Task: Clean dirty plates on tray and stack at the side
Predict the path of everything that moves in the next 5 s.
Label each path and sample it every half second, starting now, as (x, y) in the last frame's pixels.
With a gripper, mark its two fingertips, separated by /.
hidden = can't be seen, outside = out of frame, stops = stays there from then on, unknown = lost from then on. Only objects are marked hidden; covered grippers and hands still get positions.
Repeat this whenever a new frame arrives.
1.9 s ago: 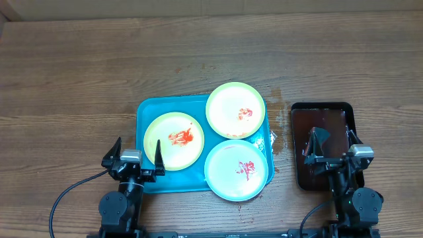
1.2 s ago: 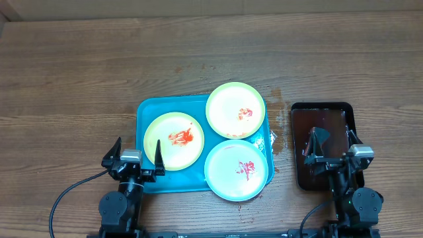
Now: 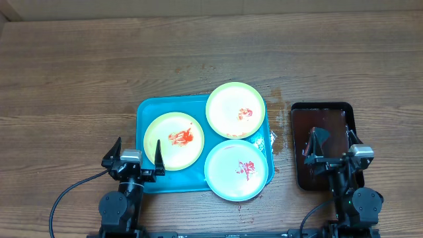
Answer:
robot's left gripper: (121, 139)/(157, 141) (121, 139)/(157, 141) (121, 139)/(157, 141) (121, 139)/(157, 141) (121, 139)/(157, 141) (124, 141)/(159, 143) (120, 107)/(155, 102) (141, 109)/(172, 101) (151, 114)/(168, 109) (144, 118)/(175, 110) (146, 120)/(172, 114)
robot's right gripper: (315, 133)/(351, 133) (316, 133)/(351, 134) (317, 133)/(352, 135) (300, 136)/(332, 150) (293, 140)/(322, 154) (291, 142)/(321, 154) (291, 137)/(320, 148) (306, 138)/(338, 153) (304, 131)/(331, 144) (305, 139)/(328, 150) (318, 142)/(319, 142)

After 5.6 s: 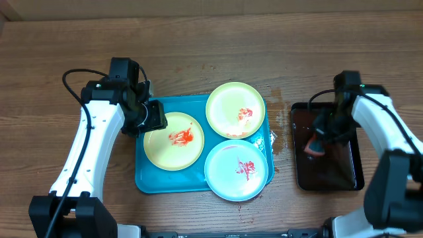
pink and dark green sponge: (318, 142) (329, 132) (332, 117) hidden hidden hidden hidden (297, 134) (314, 137) (313, 137) (310, 137)
robot's left gripper: (149, 128)/(166, 123) (147, 129)/(167, 124) (154, 125)/(156, 125) (151, 125)/(153, 125) (149, 126)/(155, 125) (149, 127)/(155, 126) (149, 127)/(155, 126) (151, 127)/(151, 127) (142, 126)/(151, 125) (133, 137)/(146, 134) (146, 137)/(156, 136)
robot's right gripper: (323, 140)/(323, 141) (338, 132)/(338, 132) (342, 116)/(342, 116) (349, 128)/(349, 128) (352, 127)/(352, 127) (352, 127)/(352, 127) (351, 127)/(351, 127) (303, 130)/(303, 130) (321, 135)/(322, 135) (320, 134)/(320, 134) (315, 134)/(315, 134)

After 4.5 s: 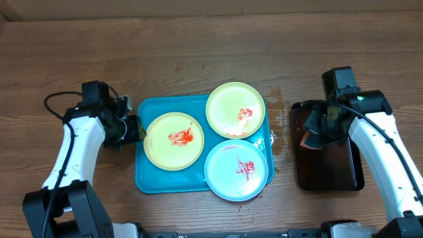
yellow plate: (174, 141) (171, 140) (169, 140) (169, 140) (169, 140) (169, 140) (172, 138) (179, 130) (180, 130) (185, 132) (186, 132)
pink and dark green sponge: (313, 137) (310, 137) (309, 137) (309, 137) (309, 140) (309, 145) (310, 147) (297, 143) (241, 139) (217, 147) (197, 136)
robot's left gripper: (133, 137)/(146, 134) (146, 137)/(156, 136) (150, 140)/(162, 138) (139, 124)/(153, 123) (137, 134)/(149, 133) (140, 131)/(147, 130) (143, 130)/(149, 129) (150, 132)/(150, 132) (151, 132)/(151, 132) (158, 132)/(158, 132) (158, 132)/(158, 132)
robot's right gripper: (320, 134)/(320, 134) (315, 134)/(315, 134) (314, 134)/(314, 134) (313, 134)/(313, 134) (314, 138)/(314, 138) (315, 144)/(315, 144) (315, 145)/(315, 145) (306, 136)/(306, 136) (244, 135)/(244, 135) (217, 143)/(217, 143) (202, 137)/(202, 137)

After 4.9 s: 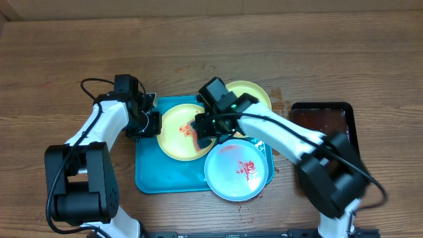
yellow-green plate: (242, 109) (242, 109) (244, 108) (245, 107) (247, 106) (248, 105) stops
pink and dark green sponge: (200, 136) (188, 138) (180, 138) (183, 138) (186, 138) (190, 138) (198, 137) (206, 136) (202, 131) (198, 126) (194, 122)
robot's right gripper: (204, 134)/(204, 134) (189, 137)/(189, 137) (187, 135)/(187, 135) (206, 125)/(206, 125) (197, 134)/(197, 134) (190, 132)/(190, 132) (210, 117)/(210, 117) (208, 133)/(208, 133) (180, 149)/(180, 149) (176, 140)/(176, 140) (203, 121)/(203, 121)

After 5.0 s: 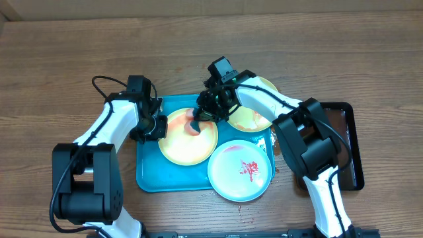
yellow plate: (188, 136) (188, 138) (182, 141) (183, 140) (184, 139) (184, 138) (190, 134) (190, 125) (190, 119) (189, 123) (177, 116)
pink and dark green sponge: (194, 122) (204, 133) (192, 149) (172, 139) (197, 132) (213, 117) (262, 105) (294, 98) (308, 102) (310, 117) (313, 118)
robot's left gripper: (158, 138)/(159, 138) (159, 138)/(159, 138) (155, 138)/(155, 138) (155, 138)/(155, 138) (155, 137)/(155, 137) (156, 137)/(156, 137) (164, 133)/(164, 133) (165, 133)/(165, 133) (155, 110)/(155, 110) (165, 115)/(165, 115) (153, 109)/(153, 109)
robot's right gripper: (203, 121)/(203, 121) (217, 133)/(217, 133) (191, 150)/(191, 150) (178, 135)/(178, 135) (209, 127)/(209, 127) (213, 115)/(213, 115) (272, 100)/(272, 100) (307, 91)/(307, 91) (317, 94)/(317, 94) (317, 115)/(317, 115) (319, 114)/(319, 114)

